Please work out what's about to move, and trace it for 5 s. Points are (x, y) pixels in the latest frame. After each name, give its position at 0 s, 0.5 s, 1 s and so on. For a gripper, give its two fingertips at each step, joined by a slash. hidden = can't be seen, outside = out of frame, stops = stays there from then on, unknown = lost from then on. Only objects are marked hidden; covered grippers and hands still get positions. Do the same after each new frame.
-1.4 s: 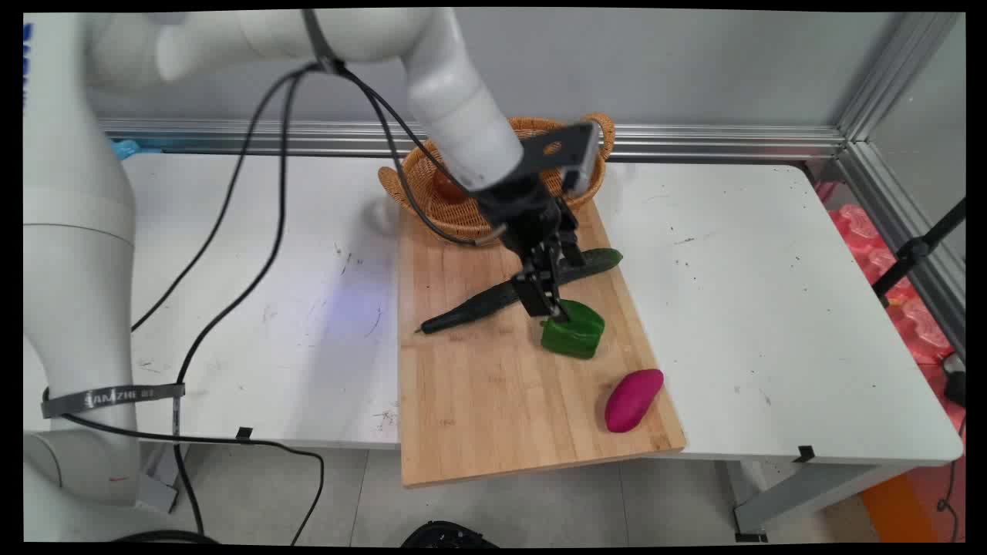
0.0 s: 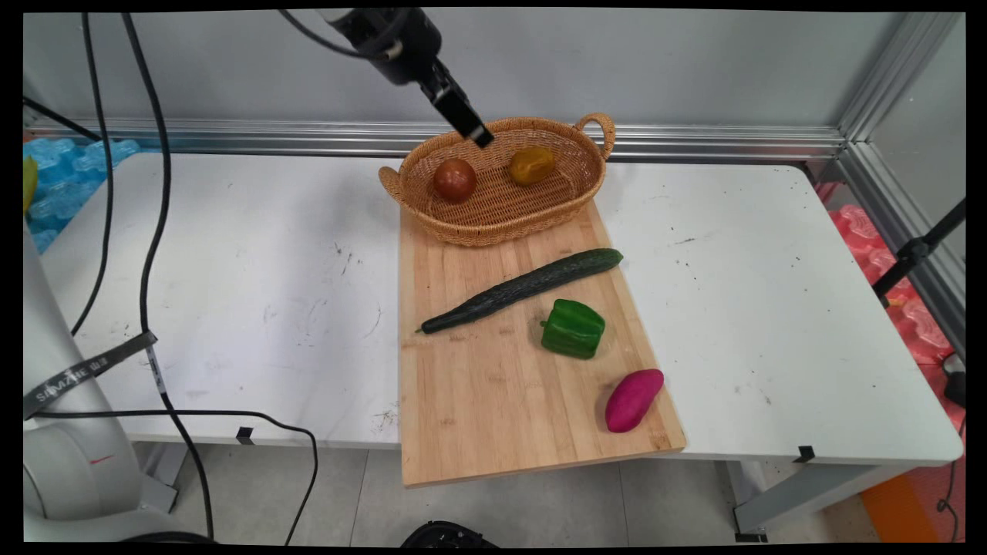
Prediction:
yellow potato: (532, 165) (532, 165) (532, 165) (532, 165) (532, 165) (532, 165) (532, 145) (526, 121) (515, 125) (501, 166) (486, 231)
black robot gripper: (487, 145)/(483, 129) (499, 119)/(494, 103) (519, 134)/(514, 118) (537, 155)/(531, 136) (544, 169)/(537, 149) (544, 173)/(536, 155) (542, 153)/(534, 137) (535, 131)/(528, 114) (520, 140)/(515, 115) (500, 184)/(499, 150) (477, 250)/(488, 210)

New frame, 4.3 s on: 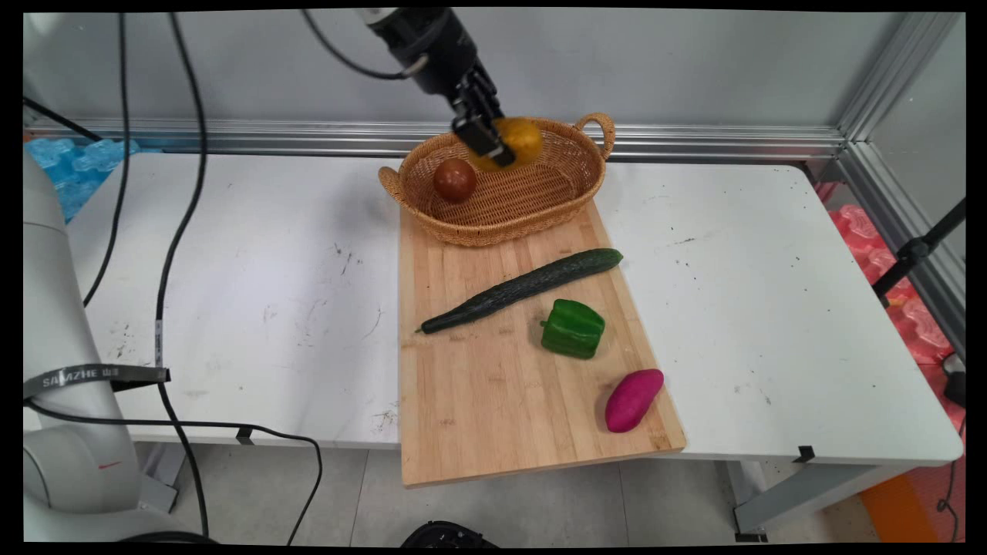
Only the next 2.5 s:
yellow potato: (506, 145) (491, 209) (475, 273) (474, 313) (476, 348) (477, 381)
black robot gripper: (507, 162)/(503, 129) (484, 228)/(492, 190) (461, 293)/(481, 251) (457, 333)/(484, 289) (455, 368)/(490, 324) (453, 401)/(495, 356)

